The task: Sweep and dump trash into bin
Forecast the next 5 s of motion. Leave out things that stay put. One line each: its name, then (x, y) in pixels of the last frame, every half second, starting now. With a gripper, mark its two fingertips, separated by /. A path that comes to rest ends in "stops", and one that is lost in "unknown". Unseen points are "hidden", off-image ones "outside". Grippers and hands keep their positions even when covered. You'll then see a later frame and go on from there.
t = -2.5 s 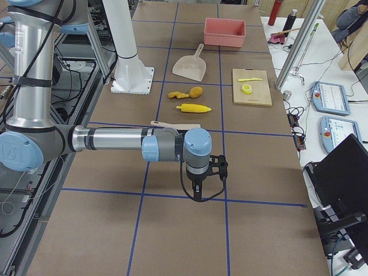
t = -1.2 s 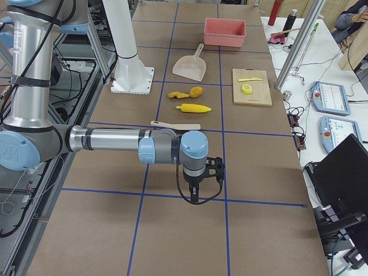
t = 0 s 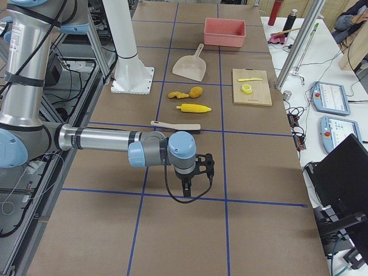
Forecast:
robot's left gripper: outside outside outside outside outside (213, 2)/(205, 8) (206, 19)/(194, 22) (201, 39)/(189, 40) (201, 49)/(189, 48) (204, 50)/(192, 50) (205, 53)/(193, 53)
robot's right gripper: (187, 172)/(188, 192) (182, 145)/(180, 163) (171, 123)/(168, 137) (159, 118)/(157, 130) (160, 115)/(159, 127) (161, 120)/(159, 131) (160, 122)/(158, 131) (160, 123)/(158, 130) (162, 122)/(161, 130) stops

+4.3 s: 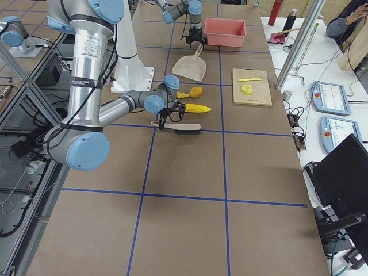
beige hand brush with black bristles: (179, 128) (182, 125) (185, 122) (187, 117) (188, 112) (186, 102) (186, 102) (188, 106) (189, 109) (185, 119) (185, 121)
beige dustpan: (190, 66) (190, 66) (190, 66) (193, 67) (195, 68) (197, 70) (198, 72) (199, 74) (199, 75) (194, 77) (193, 76)
robot's left gripper: (203, 49)/(191, 49) (205, 52)/(193, 52) (204, 54)/(194, 53) (200, 55)/(196, 55) (200, 55)/(196, 54) (202, 56)/(198, 56) (203, 59)/(199, 59) (204, 60)/(200, 59) (203, 62)/(199, 61) (199, 65)/(194, 65) (199, 65)/(194, 64)
robot's right gripper: (162, 123)/(161, 130) (162, 126)/(161, 129) (166, 120)/(165, 124) (168, 111)/(167, 115) (169, 107)/(168, 111) (168, 98)/(167, 102) (168, 100)/(167, 103) (170, 102)/(169, 106) (170, 105)/(170, 109) (166, 115)/(166, 119) (164, 125)/(164, 129)

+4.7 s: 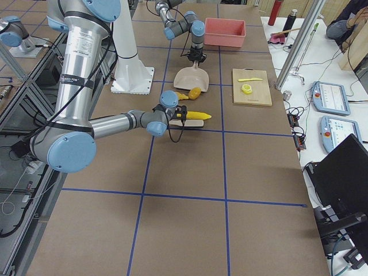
beige hand brush with black bristles: (184, 123) (186, 120) (188, 117) (190, 111) (191, 103) (190, 93) (189, 87) (188, 84) (187, 81) (176, 85) (165, 89)
yellow corn cob: (194, 116) (195, 114) (196, 112) (197, 108) (198, 99) (198, 88) (198, 81) stops
orange-brown potato: (194, 93) (194, 93) (194, 93) (195, 93) (196, 88) (199, 79) (201, 74) (204, 75) stops
robot's left gripper: (198, 66)/(194, 65) (201, 62)/(196, 62) stops
robot's right gripper: (165, 121)/(165, 125) (165, 123)/(165, 127) (169, 116)/(169, 120) (172, 108)/(172, 112) (172, 99)/(172, 103) (172, 91)/(171, 95) (172, 82)/(171, 85) (171, 80)/(171, 83) (170, 76)/(169, 80) (159, 79)/(157, 82) (148, 78)/(146, 81)

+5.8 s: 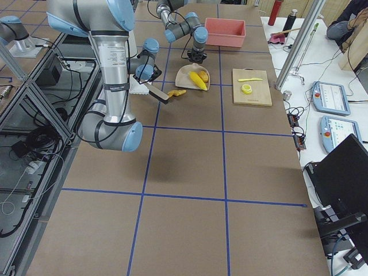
beige hand brush with black bristles: (155, 92) (157, 91) (158, 90) (160, 91) (162, 91) (166, 90) (170, 89) (174, 88) (175, 84) (176, 80) (177, 76)
yellow-brown ginger root: (176, 93) (176, 93) (176, 93) (177, 93) (178, 92) (180, 91) (181, 89) (182, 88) (184, 86) (186, 83) (188, 81)
robot's right gripper: (141, 80)/(138, 82) (140, 80)/(137, 82) (144, 79)/(141, 81) (147, 80)/(145, 82) (149, 80)/(146, 82) (152, 80)/(149, 82) (155, 80)/(153, 83) (159, 78)/(157, 81) (161, 75)/(159, 77) (163, 70)/(161, 73) (164, 66)/(162, 68)

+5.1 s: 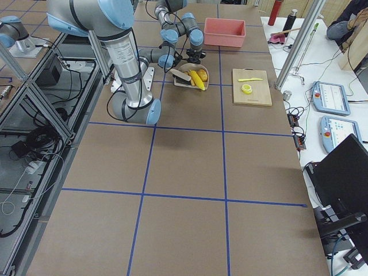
beige hand brush with black bristles: (177, 75) (176, 75) (179, 75) (189, 76) (199, 76) (202, 95) (203, 111) (205, 120) (206, 125) (205, 127) (202, 127)
beige dustpan: (191, 76) (191, 76) (192, 77) (193, 78) (195, 79) (200, 76) (209, 68) (221, 54) (232, 41) (238, 29) (235, 16)
yellow corn cob: (197, 80) (197, 80) (197, 81) (199, 82) (200, 84) (205, 80) (213, 71) (223, 55) (235, 41) (241, 28) (238, 15)
orange-brown potato: (202, 75) (202, 76) (203, 77) (204, 78) (205, 79) (209, 76) (216, 67) (227, 51) (236, 37) (241, 30) hidden
yellow-brown ginger root: (189, 80) (188, 80) (188, 81) (189, 82) (190, 83) hidden hidden (219, 53) (226, 46) (233, 34) (230, 20)
robot's left gripper: (198, 59)/(194, 59) (198, 61)/(194, 60) (199, 63)/(195, 63) (200, 65)/(195, 65) (201, 67)/(197, 67) (202, 67)/(198, 67) (208, 60)/(204, 60) (217, 46)/(212, 47) (222, 35)/(218, 37) (227, 22)/(223, 24) (227, 6)/(223, 8)
robot's right gripper: (164, 65)/(162, 68) (163, 65)/(161, 68) (163, 66)/(161, 68) (172, 66)/(170, 69) (181, 71)/(180, 74) (184, 92)/(183, 95) (181, 114)/(180, 118) (185, 118)/(185, 121) (186, 121)/(185, 125) (185, 122)/(185, 126) (181, 124)/(181, 128)

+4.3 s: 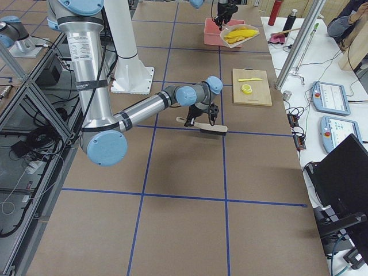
beige dustpan: (239, 34) (236, 22) (234, 9) (230, 2) (223, 1) (219, 1) (221, 6) (220, 10) (219, 7) (219, 4) (219, 1)
yellow corn cob: (242, 33) (239, 20) (236, 7) hidden hidden hidden hidden (220, 17) (218, 23) (217, 27) (217, 31)
orange-brown potato: (241, 30) hidden hidden hidden hidden hidden hidden (225, 10) (224, 17) (222, 23) (221, 29)
yellow-brown ginger root: (234, 40) (231, 26) (229, 12) (224, 4) (218, 2) (214, 3) (216, 10) (214, 23) hidden hidden hidden
robot's left gripper: (224, 30)/(220, 31) (228, 12)/(224, 14) (223, 0)/(220, 2) outside outside outside outside outside outside outside outside
robot's right gripper: (186, 122)/(185, 126) (183, 124)/(182, 127) (181, 125)/(180, 128) (182, 123)/(182, 127) (183, 123)/(182, 127) (183, 125)/(183, 129) (183, 126)/(183, 129) (185, 122)/(184, 131) (193, 120)/(191, 133) (203, 133)/(204, 147) (199, 159)/(202, 176)

